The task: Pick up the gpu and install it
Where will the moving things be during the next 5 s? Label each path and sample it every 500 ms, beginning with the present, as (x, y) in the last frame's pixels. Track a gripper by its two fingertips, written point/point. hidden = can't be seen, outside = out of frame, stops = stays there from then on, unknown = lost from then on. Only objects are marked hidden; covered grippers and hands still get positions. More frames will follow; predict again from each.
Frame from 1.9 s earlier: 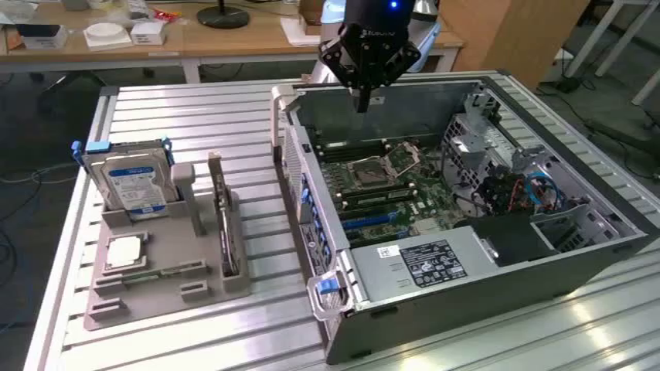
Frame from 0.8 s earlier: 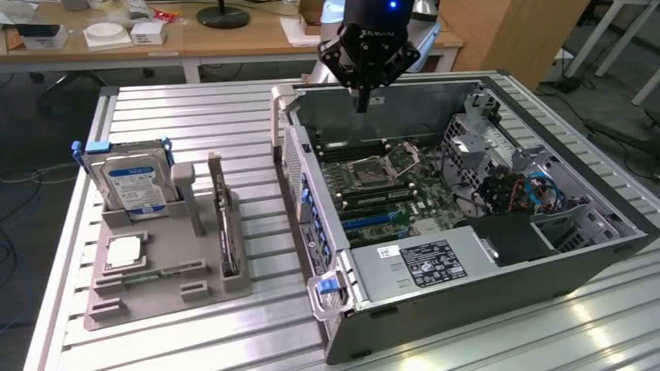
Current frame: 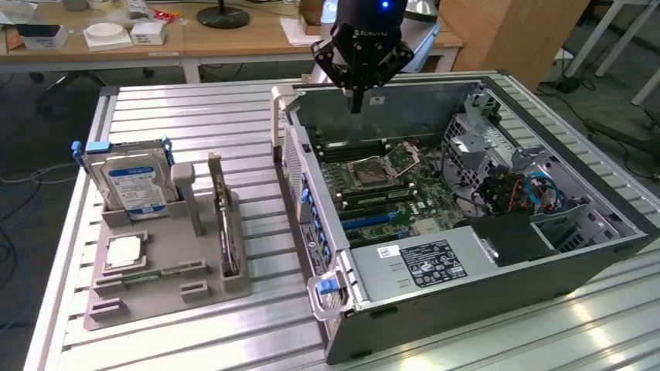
gripper: (353, 113)/(353, 113) (348, 113)/(348, 113) (344, 113)/(344, 113) (340, 114)/(339, 114) (335, 114)/(335, 114) (332, 114)/(332, 114) (328, 115)/(328, 115) (324, 115)/(324, 115) (321, 115)/(320, 115) (317, 116)/(317, 116) (314, 116)/(313, 116)

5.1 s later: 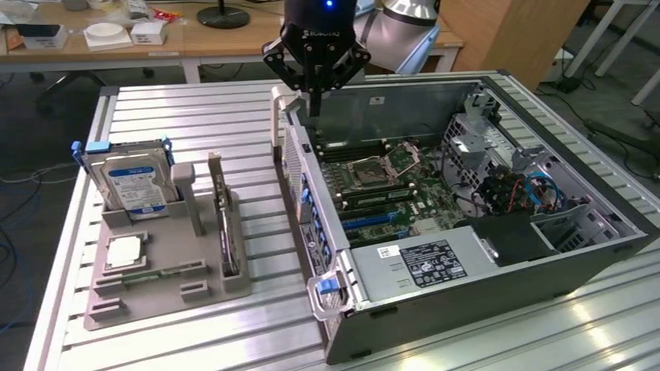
gripper: (313, 116)/(313, 116) (309, 116)/(308, 116) (304, 117)/(304, 117) (300, 117)/(300, 117) (297, 118)/(297, 118) (293, 118)/(293, 118) (289, 118)/(289, 118) (285, 119)/(285, 119) (281, 119)/(281, 119) (277, 119)/(277, 119) (273, 120)/(273, 120)

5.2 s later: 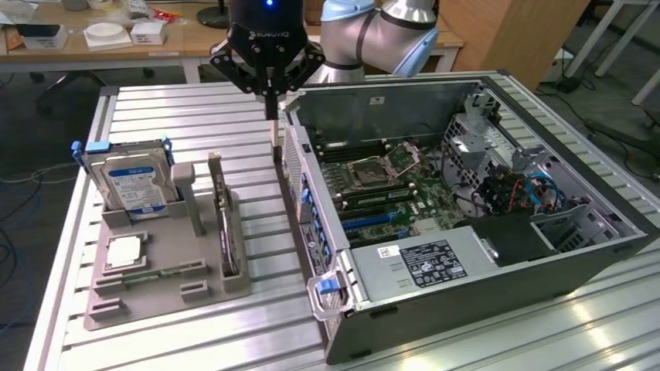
gripper: (271, 120)/(271, 120) (267, 120)/(267, 120) (263, 121)/(263, 121) (259, 121)/(259, 121) (255, 121)/(255, 121) (251, 122)/(251, 122) (246, 122)/(246, 122) (242, 123)/(242, 123) (238, 123)/(237, 123) (233, 123)/(232, 123) (227, 124)/(227, 124)

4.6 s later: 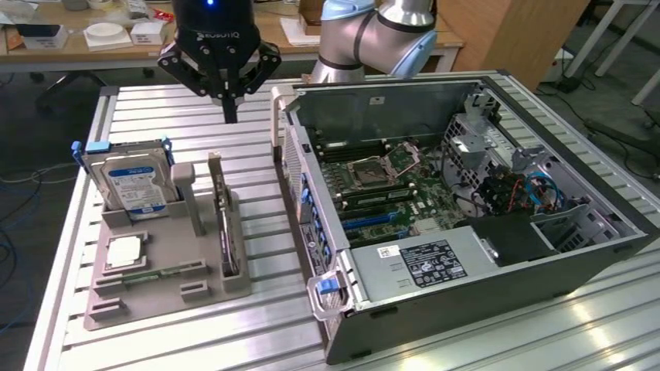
gripper: (232, 123)/(231, 123) (226, 124)/(226, 124) (221, 124)/(221, 124) (216, 125)/(216, 125) (211, 125)/(211, 125) (211, 125)/(211, 125) (211, 125)/(211, 125) (214, 125)/(208, 126) (221, 125)/(200, 126) (223, 125)/(196, 127) (223, 130)/(197, 132)

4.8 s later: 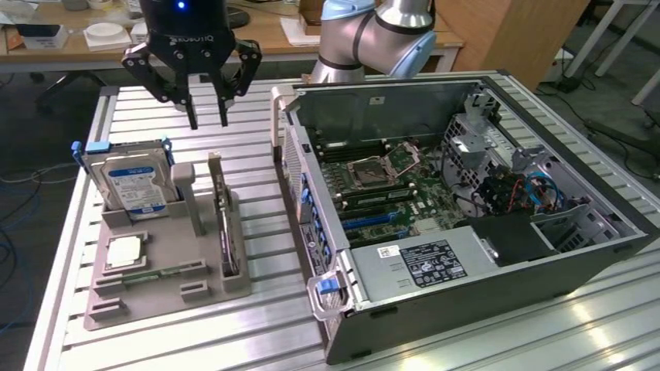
gripper: (223, 126)/(196, 129) (224, 131)/(197, 134) (223, 133)/(196, 135) (224, 136)/(197, 138) (224, 140)/(197, 142) (224, 142)/(197, 145) (224, 145)/(197, 148) (224, 148)/(198, 151) (225, 150)/(198, 153) stops

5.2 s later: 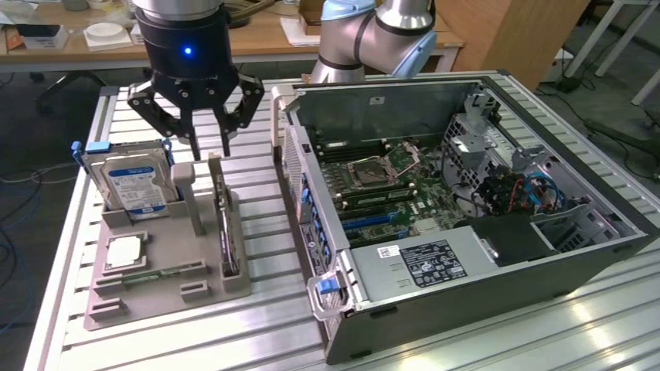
gripper: (226, 156)/(199, 159) (226, 159)/(199, 162) (226, 162)/(200, 165) (227, 165)/(200, 169) (227, 168)/(201, 172) (228, 170)/(201, 174) (228, 174)/(202, 177) (228, 177)/(202, 181) (229, 180)/(203, 184) (229, 183)/(203, 187) (230, 187)/(204, 191)

